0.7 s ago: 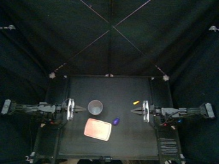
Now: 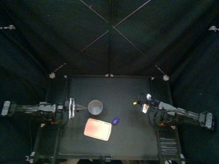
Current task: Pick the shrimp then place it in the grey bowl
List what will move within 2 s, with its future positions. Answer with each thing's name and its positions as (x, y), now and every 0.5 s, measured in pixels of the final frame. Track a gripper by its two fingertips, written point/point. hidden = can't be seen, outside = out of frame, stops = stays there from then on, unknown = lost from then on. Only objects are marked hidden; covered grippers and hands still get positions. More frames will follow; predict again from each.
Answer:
right gripper: (140, 110)/(143, 100) (140, 109)/(144, 100) (141, 110)/(145, 100) (142, 112)/(145, 101) (143, 113)/(146, 102)

